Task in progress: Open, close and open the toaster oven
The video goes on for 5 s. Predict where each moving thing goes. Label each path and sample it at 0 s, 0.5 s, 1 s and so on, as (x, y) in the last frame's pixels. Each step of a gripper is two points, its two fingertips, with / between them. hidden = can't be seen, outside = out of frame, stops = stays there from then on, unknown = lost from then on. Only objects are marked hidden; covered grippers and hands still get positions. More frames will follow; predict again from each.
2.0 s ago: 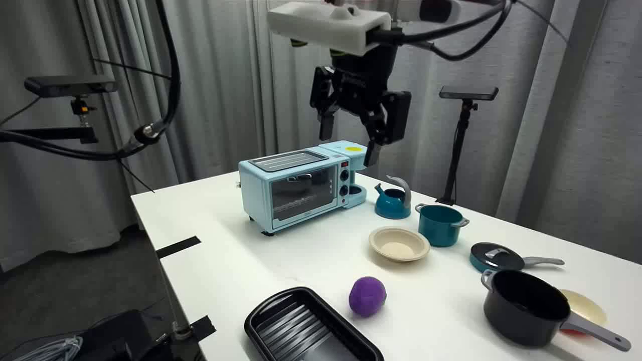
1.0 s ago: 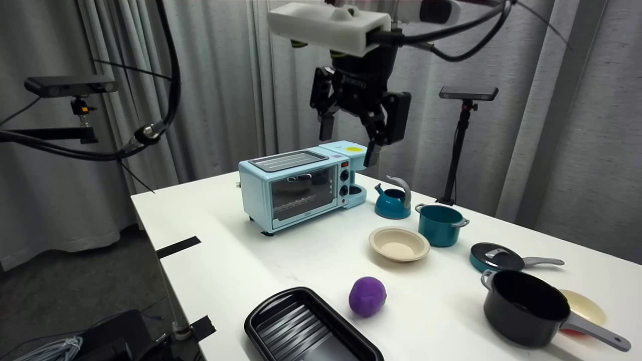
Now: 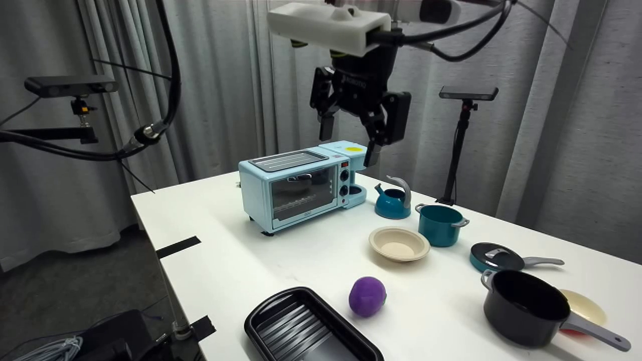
gripper: (370, 166)/(328, 142) (370, 166)/(328, 142) (355, 174)/(316, 152) (328, 191)/(294, 175) (317, 187)/(285, 176) (332, 164)/(299, 160) (338, 161)/(305, 158) (336, 163)/(304, 161) (334, 168)/(304, 165) (338, 172)/(309, 169) (337, 180)/(308, 178)

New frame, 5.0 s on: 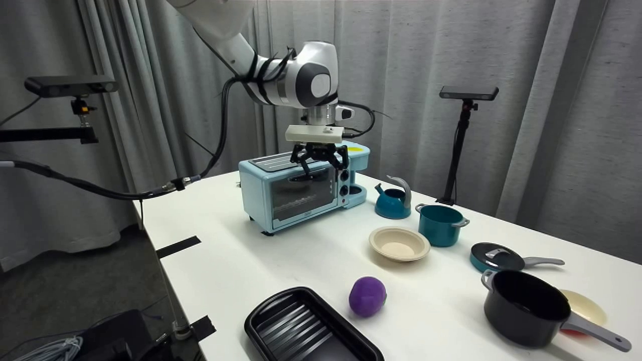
glass toaster oven door: (303, 193) (304, 194) (305, 195) (308, 199) (311, 203) (315, 210) (319, 218) (321, 224) stops
gripper: (337, 180)/(308, 178) (338, 184)/(309, 183) (341, 184)/(312, 183) (350, 191)/(321, 190) (360, 198)/(330, 199) (373, 208)/(343, 212) (381, 222)/(350, 230) (382, 232)/(352, 242) (381, 240)/(353, 254) (380, 238)/(353, 255) (378, 232)/(353, 251)

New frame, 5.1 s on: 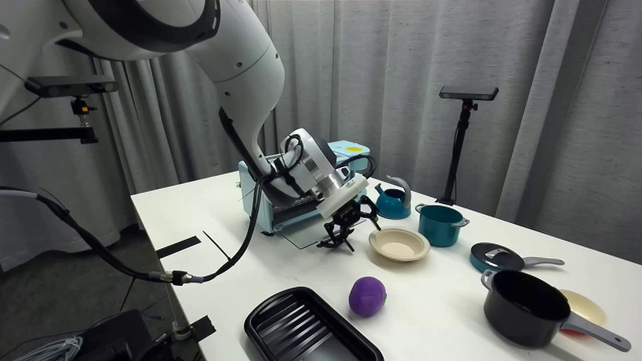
gripper: (377, 229)/(353, 248) (377, 216)/(355, 237) (383, 201)/(362, 223) (385, 197)/(361, 215) (391, 201)/(366, 218) (392, 203)/(367, 219) (393, 205)/(367, 220) (393, 205)/(367, 220) (392, 206)/(366, 221) (394, 208)/(367, 222) (409, 207)/(380, 221)

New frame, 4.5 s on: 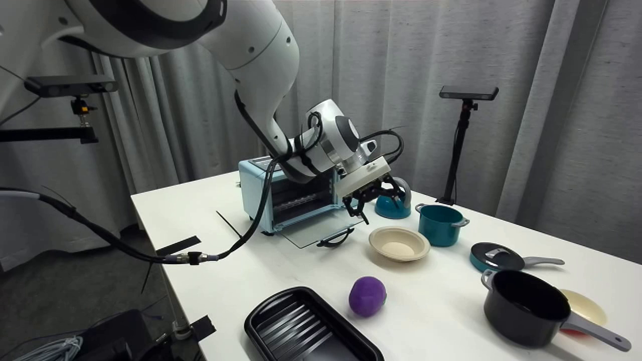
glass toaster oven door: (321, 228) (321, 228) (321, 228) (321, 228) (321, 228) (321, 228) (321, 228) (321, 227) (321, 226) (321, 224) (319, 215)
gripper: (395, 207)/(368, 222) (408, 207)/(380, 221) (407, 208)/(378, 222) (383, 212)/(356, 224) (384, 216)/(357, 228) (397, 222)/(370, 236) (394, 223)/(368, 237) (391, 218)/(364, 231) (391, 210)/(365, 223) (391, 206)/(365, 218) (390, 190)/(364, 202)

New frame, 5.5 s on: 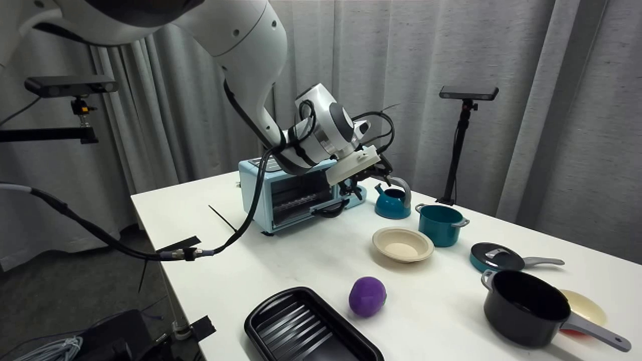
glass toaster oven door: (318, 212) (315, 207) (303, 193) stops
gripper: (388, 184)/(361, 197) (384, 177)/(359, 190) (375, 165)/(351, 180) (372, 164)/(348, 180) (372, 159)/(348, 178) (361, 152)/(337, 172) (354, 135)/(330, 155) (352, 140)/(327, 159) (344, 155)/(319, 170) (342, 152)/(316, 166) (340, 157)/(313, 168)

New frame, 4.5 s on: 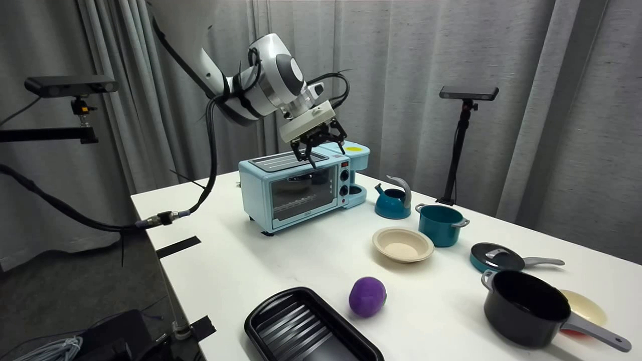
gripper: (343, 152)/(317, 166) (340, 156)/(313, 168) (336, 156)/(308, 165) (334, 168)/(307, 176) (335, 168)/(308, 176) (346, 174)/(319, 181) (350, 179)/(322, 186) (352, 182)/(324, 189) (358, 185)/(329, 194) (360, 185)/(331, 195) (352, 188)/(324, 197)

